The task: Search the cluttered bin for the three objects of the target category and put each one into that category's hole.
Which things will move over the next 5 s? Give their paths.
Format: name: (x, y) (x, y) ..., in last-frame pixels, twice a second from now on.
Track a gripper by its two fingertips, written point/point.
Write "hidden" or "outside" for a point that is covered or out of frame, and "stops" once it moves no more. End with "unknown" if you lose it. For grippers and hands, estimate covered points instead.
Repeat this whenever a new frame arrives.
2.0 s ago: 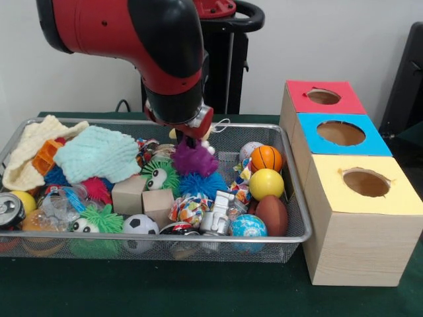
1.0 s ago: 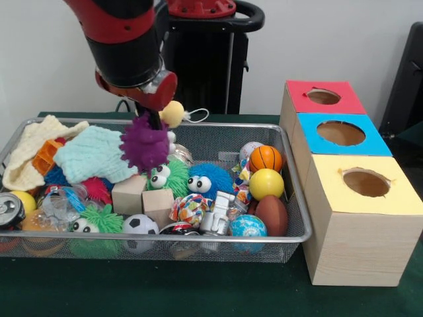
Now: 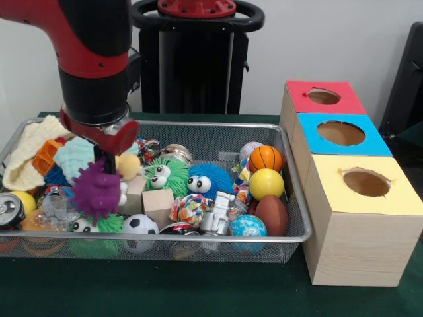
yellow plush duck: (124, 165) (117, 153) (112, 146) (125, 163) (152, 171) (153, 174) (153, 174) (153, 174) (155, 175) (162, 177) (169, 177)
purple spiky toy: (98, 190) (87, 177) (81, 162) (89, 170) (118, 192) stops
crushed clear plastic bottle: (59, 206) (54, 206) (50, 202) (54, 203) (63, 207) stops
gripper: (102, 174)/(102, 174) (95, 161)/(95, 161) (90, 145)/(88, 141) (105, 140)/(96, 125) (112, 130)/(104, 116) (116, 153)/(107, 139) (118, 162)/(109, 148) (124, 165)/(114, 151) (131, 167)/(121, 153) (160, 165)/(148, 152) (177, 168)/(163, 156)

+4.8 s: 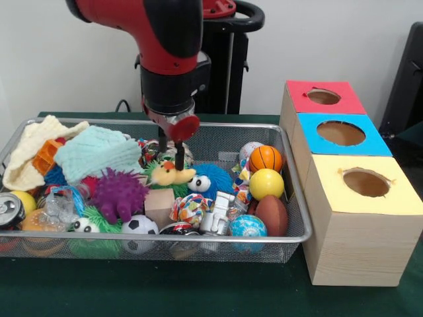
yellow plush duck: (171, 175) (167, 180) (164, 181) (163, 162) (178, 116) (224, 83) (263, 81) (300, 68) (312, 57) (289, 66) (222, 92)
green puffer ball with eyes: (167, 179) (167, 177) (166, 176) (166, 176) (167, 174) (171, 172) (185, 164) (213, 153) (229, 147) (228, 149) (219, 150)
blue puffer ball with eyes: (209, 183) (208, 183) (208, 183) (208, 183) (208, 183) (209, 183) (213, 182) (217, 178) (219, 175) (218, 176) (215, 178)
crushed silver can: (176, 156) (176, 156) (176, 156) (176, 156) (176, 155) (178, 152) (182, 151) (189, 152) (192, 153) (192, 153) (187, 153)
gripper: (174, 162)/(161, 150) (171, 179)/(158, 167) (163, 186)/(153, 177) (151, 174)/(151, 173) (171, 121)/(170, 121) (218, 82)/(217, 81) (256, 87)/(256, 87) (293, 72)/(293, 71) (310, 53)/(309, 53) (284, 68)/(283, 67) (216, 93)/(215, 92)

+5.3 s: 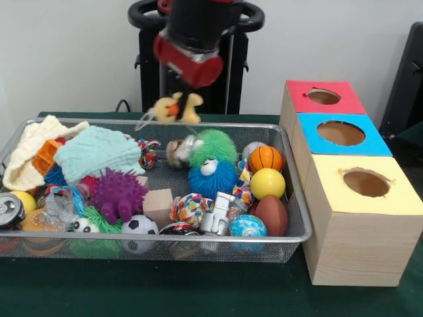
yellow plush duck: (176, 109) (124, 145) (124, 162) (122, 171) (109, 186) (118, 216) (121, 221) (123, 222) (123, 225) stops
green puffer ball with eyes: (213, 150) (182, 165) stops
crushed silver can: (183, 153) (155, 157) (154, 157) (154, 157) (153, 157) (153, 157) (153, 157) (153, 157) hidden hidden hidden
gripper: (169, 110)/(168, 110) (118, 144)/(118, 143) (122, 164)/(121, 163) (117, 175)/(113, 172) (96, 185)/(79, 172) (87, 192)/(70, 179) (115, 208)/(97, 197) (141, 217)/(121, 206) (147, 231)/(127, 220) (146, 231)/(126, 220) (126, 221)/(125, 220)

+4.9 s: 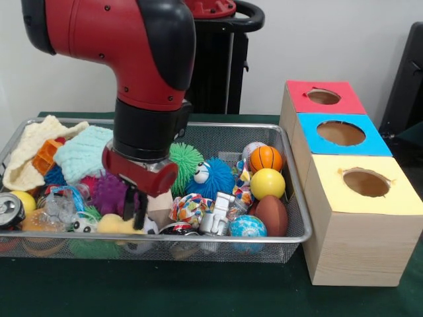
yellow plush duck: (121, 227) (117, 225) (114, 202) (145, 137) (226, 105) (291, 84) (320, 76) (322, 79) (323, 85) (322, 88) (321, 91)
gripper: (137, 227)/(122, 219) (119, 217)/(119, 217) (117, 189)/(117, 189) (146, 120)/(146, 120) (233, 86)/(233, 86) (296, 69)/(296, 69) (324, 60)/(324, 60) (323, 65)/(323, 65) (326, 73)/(326, 73) (323, 75)/(323, 75) (320, 83)/(320, 83)

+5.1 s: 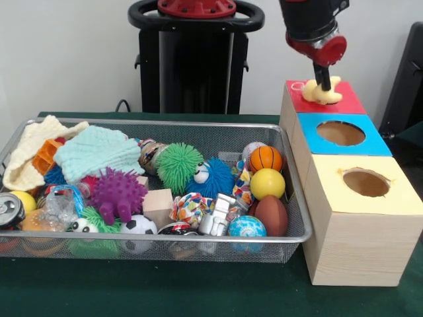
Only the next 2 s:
yellow plush duck: (321, 92) (337, 97) (363, 94) (373, 89) (369, 88)
gripper: (321, 86)/(321, 86) (349, 91)/(349, 91) (373, 81)/(373, 81) (368, 78)/(368, 78) (358, 74)/(358, 74)

